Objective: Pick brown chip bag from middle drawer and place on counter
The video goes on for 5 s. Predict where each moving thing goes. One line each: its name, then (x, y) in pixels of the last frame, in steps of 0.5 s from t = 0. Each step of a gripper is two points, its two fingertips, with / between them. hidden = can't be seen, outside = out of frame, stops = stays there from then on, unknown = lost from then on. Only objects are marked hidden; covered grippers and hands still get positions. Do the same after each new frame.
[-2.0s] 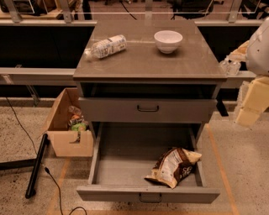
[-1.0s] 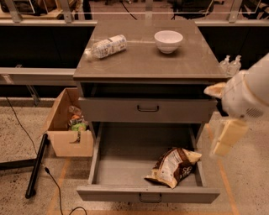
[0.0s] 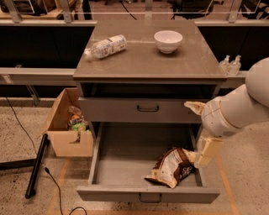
robot gripper: (185, 104)/(198, 167) (187, 108)/(210, 165) (192, 114)/(226, 162) (197, 121)/(237, 163) (202, 129)/(237, 170) (196, 134)/(232, 174) (184, 140)/(218, 177) (175, 142)/(206, 179) (168, 142)/(197, 177) (162, 144)/(189, 177) (158, 150)/(183, 181)

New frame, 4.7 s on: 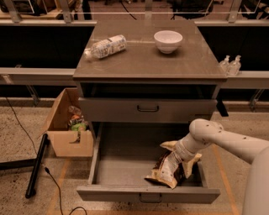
brown chip bag: (174, 167) (173, 168) (177, 165) (182, 160) (187, 155) (200, 144) (212, 132) (220, 123) (222, 115) (223, 104) (221, 86)
robot gripper: (160, 145)/(187, 178) (156, 153)/(181, 182) (162, 153)/(183, 177) (173, 150)/(187, 167) (184, 147)/(192, 157) (197, 134)/(205, 145) (209, 122)/(218, 132) (218, 111)/(227, 122) (220, 102)/(230, 113) (222, 89)/(232, 101) (220, 70)/(230, 83)

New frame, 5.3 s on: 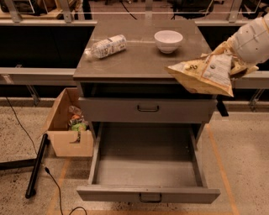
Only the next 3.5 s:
brown chip bag: (211, 73) (188, 62) (166, 58) (160, 51) (155, 46) (152, 45) (153, 46) (152, 50)
robot gripper: (210, 55)/(221, 69) (187, 46)/(198, 60) (163, 43)/(174, 55) (157, 36)/(167, 49) (152, 33)/(162, 44) (149, 32)/(159, 43) (150, 32)/(160, 45) (151, 26)/(172, 58)

